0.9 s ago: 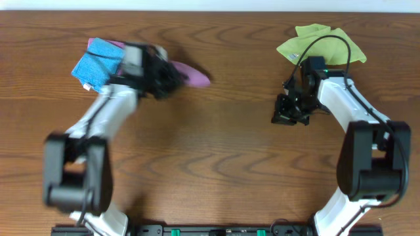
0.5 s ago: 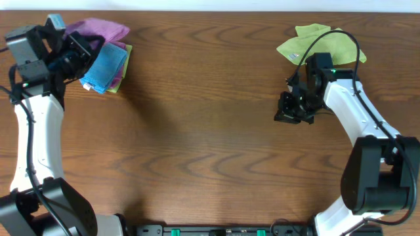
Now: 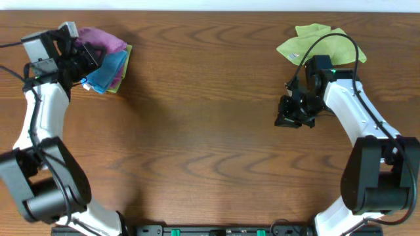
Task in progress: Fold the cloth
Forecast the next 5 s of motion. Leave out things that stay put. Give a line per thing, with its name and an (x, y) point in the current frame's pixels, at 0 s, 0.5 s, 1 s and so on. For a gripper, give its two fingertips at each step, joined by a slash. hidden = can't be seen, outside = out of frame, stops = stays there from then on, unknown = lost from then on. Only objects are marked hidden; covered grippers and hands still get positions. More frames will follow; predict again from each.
purple cloth: (98, 42) (98, 41) (101, 49) (99, 53) (97, 55) (96, 57) stops
robot's left gripper: (104, 50)/(104, 50) (104, 48)/(104, 47) (101, 68)/(109, 61) (97, 81)/(111, 63) (88, 68)/(102, 50) (92, 88)/(106, 66) (84, 101)/(105, 80) (114, 132)/(148, 131) (104, 159)/(142, 161) (93, 161)/(133, 161) (102, 148)/(137, 148)
robot's right gripper: (276, 123)/(276, 123) (273, 124)/(273, 124) (273, 124)/(273, 124) (267, 126)/(267, 126) (267, 127)/(267, 127) (267, 132)/(267, 132) (275, 130)/(275, 130) (288, 142)/(311, 137) (287, 147)/(322, 138) stops

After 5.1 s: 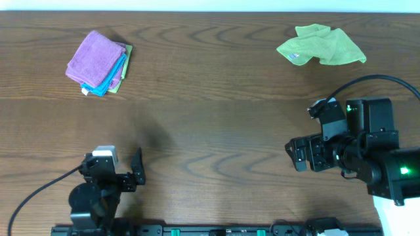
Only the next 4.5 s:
robot's right gripper: (287, 148)/(322, 138) (287, 148)/(322, 138) (287, 148)/(322, 138) (287, 148)/(322, 138) (300, 137)/(340, 128) (292, 162)/(327, 157) (286, 164)/(318, 161) stops

